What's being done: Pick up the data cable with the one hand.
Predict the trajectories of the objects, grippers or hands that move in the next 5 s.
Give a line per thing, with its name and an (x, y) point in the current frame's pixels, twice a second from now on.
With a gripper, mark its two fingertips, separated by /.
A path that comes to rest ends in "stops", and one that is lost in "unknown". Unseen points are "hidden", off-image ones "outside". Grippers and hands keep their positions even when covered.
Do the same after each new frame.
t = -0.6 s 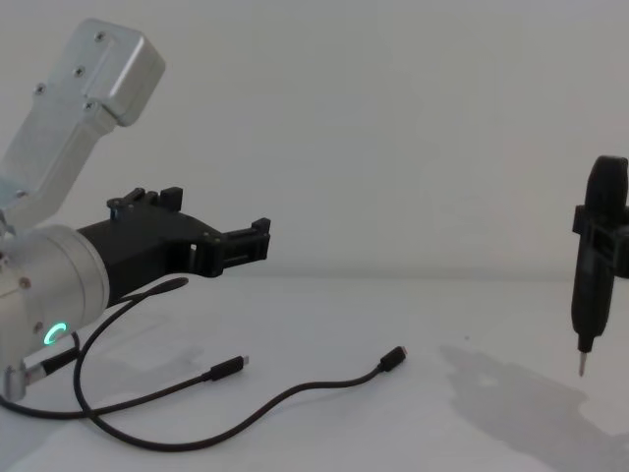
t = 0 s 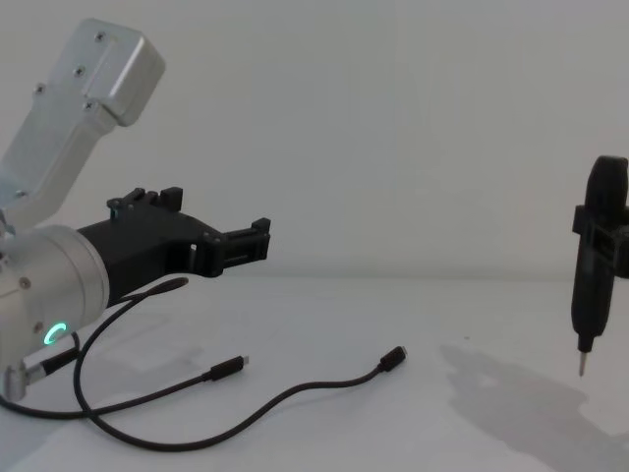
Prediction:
black tester screwdriver: (598, 256) (598, 256) (598, 256) (585, 246) (554, 221) (489, 179) (454, 156) (438, 152) (430, 155) (428, 158) (427, 175)
left gripper: (263, 239)/(174, 200) (263, 239)/(174, 200) (263, 239)/(174, 200) (275, 232)/(186, 193) (303, 213)/(217, 176) (333, 219)/(253, 185) (337, 258)/(265, 222) (345, 310)/(279, 270) (348, 361)/(285, 317) (349, 390)/(287, 341) (339, 393)/(295, 358)
right gripper: (579, 220)/(608, 218) (579, 220)/(608, 218) (579, 220)/(608, 218) (567, 211)/(597, 209) (538, 188)/(569, 186) (476, 148)/(507, 147) (441, 125)/(471, 125) (425, 121)/(454, 121) (417, 123)/(446, 124) (415, 127)/(444, 128) (414, 145)/(444, 146)

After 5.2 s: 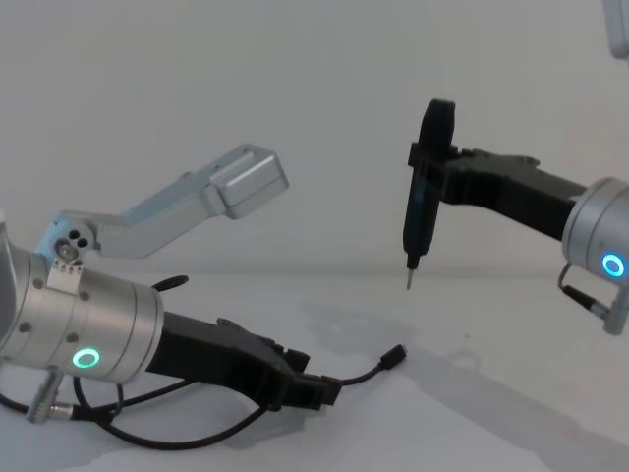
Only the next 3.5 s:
black tester screwdriver: (427, 186) (417, 214) (413, 229) (409, 243) (408, 246) stops
left gripper: (333, 391)/(300, 363) (316, 383)/(310, 375) stops
right gripper: (414, 155)/(443, 156) (404, 184)/(433, 185) (400, 199)/(429, 200) (396, 214)/(425, 214) (395, 217)/(424, 217) stops

